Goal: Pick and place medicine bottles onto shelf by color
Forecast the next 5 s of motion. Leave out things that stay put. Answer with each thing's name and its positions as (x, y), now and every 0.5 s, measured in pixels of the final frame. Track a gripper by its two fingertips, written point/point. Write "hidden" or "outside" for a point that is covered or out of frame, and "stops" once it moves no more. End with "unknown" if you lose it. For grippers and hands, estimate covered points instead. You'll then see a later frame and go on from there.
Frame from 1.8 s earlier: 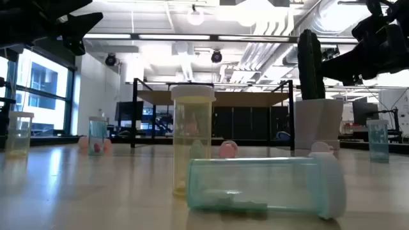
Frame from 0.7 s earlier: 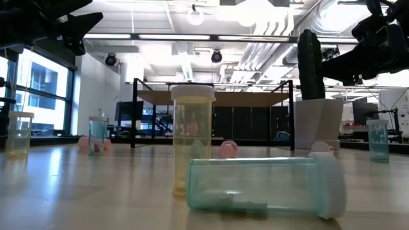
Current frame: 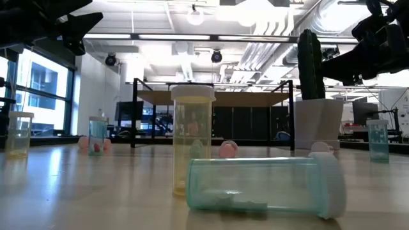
robot's right gripper: (319, 69)/(314, 74) (319, 69)/(314, 74) (319, 69)/(314, 74) (319, 69)/(314, 74) (319, 69)/(314, 74) (319, 69)/(314, 74) (319, 69)/(314, 74) (319, 69)/(314, 74) (319, 67)/(314, 74) (318, 36)/(312, 47) (314, 27)/(308, 44)

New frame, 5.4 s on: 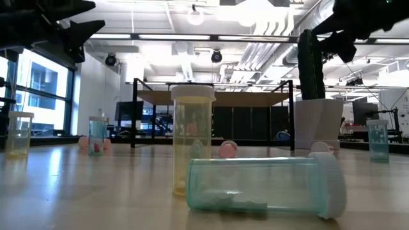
teal medicine bottle: (378, 141) (378, 141) (378, 141) (379, 141) (379, 141) (380, 141) (368, 130) (326, 92) (278, 62) (266, 64) (255, 65)
robot's left gripper: (105, 23)/(97, 7) (106, 28)/(98, 12) (106, 28)/(98, 12) (106, 28)/(98, 12) (106, 28)/(98, 12) (106, 28)/(98, 12) (106, 28)/(98, 12) (106, 28)/(98, 13) (109, 44)/(104, 34) (109, 45)/(105, 37) (109, 56)/(106, 48)
robot's right gripper: (310, 36)/(308, 51) (333, 48)/(336, 61) (358, 75)/(364, 84) (368, 102)/(377, 106) (373, 122)/(382, 122) (377, 133)/(385, 132) (379, 130)/(384, 130) (318, 78)/(324, 82) (263, 47)/(268, 51) (254, 40)/(259, 42) (251, 58)/(256, 59)

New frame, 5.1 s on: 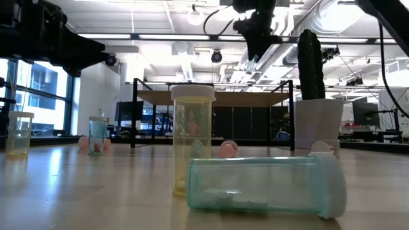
teal medicine bottle: (252, 66) (253, 75) (254, 80) (256, 80) (258, 80) (258, 84) (258, 88) stops
robot's right gripper: (250, 62)/(255, 64) (248, 74)/(252, 75) (251, 73)/(255, 74) (261, 67)/(264, 68) (258, 71)/(261, 72) (258, 82)/(261, 83) (256, 84)/(259, 85) stops

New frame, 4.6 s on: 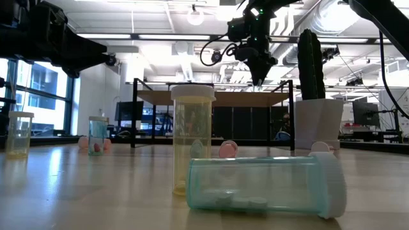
robot's left gripper: (110, 58)/(107, 50) (110, 58)/(107, 50) (110, 58)/(107, 50) (110, 58)/(107, 50) (108, 45)/(106, 36) (107, 32)/(103, 22) (82, 63)/(71, 49) (49, 77)/(32, 62) (34, 101)/(17, 92) (32, 120)/(15, 117) (31, 119)/(20, 118)
robot's right gripper: (256, 86)/(259, 86) (255, 86)/(259, 87) (255, 86)/(259, 87) (253, 85)/(259, 86) (246, 60)/(252, 63) (245, 36)/(250, 41) (244, 32)/(249, 37) (243, 32)/(248, 37) stops

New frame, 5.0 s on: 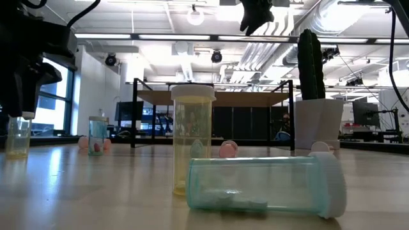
yellow medicine bottle: (20, 135) (20, 135) (66, 88) (115, 65) (156, 45) (168, 61) (169, 79) (169, 86) stops
robot's left gripper: (31, 119)/(20, 118) (31, 119)/(22, 117) (79, 75)/(71, 69) (145, 46)/(144, 45) (152, 38)/(155, 38) (166, 54)/(168, 54) (166, 78)/(168, 78) (167, 81)/(169, 80) (166, 82)/(169, 82) (165, 82)/(168, 82) (164, 73)/(167, 72)

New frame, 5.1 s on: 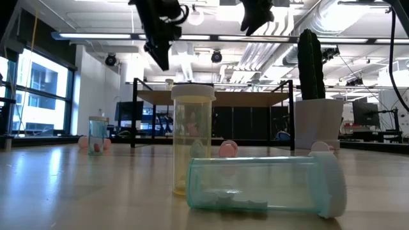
pink medicine bottle: (322, 151) (322, 151) (322, 151) (322, 151) (322, 151) (322, 151) (322, 151) (322, 151) (321, 151) (305, 146) (252, 104)
robot's left gripper: (163, 68)/(165, 68) (150, 36)/(153, 33) (144, 53)/(147, 49) (137, 68)/(140, 64) (131, 77)/(133, 72) (134, 75)/(135, 69) stops
robot's right gripper: (242, 31)/(247, 36) (247, 28)/(251, 33) (254, 50)/(257, 54) (267, 69)/(271, 74) (282, 94)/(289, 98) (330, 122)/(320, 121) (331, 135)/(315, 131) (333, 151)/(316, 146) (334, 156)/(322, 152) (318, 153)/(313, 151) (252, 111)/(253, 111)

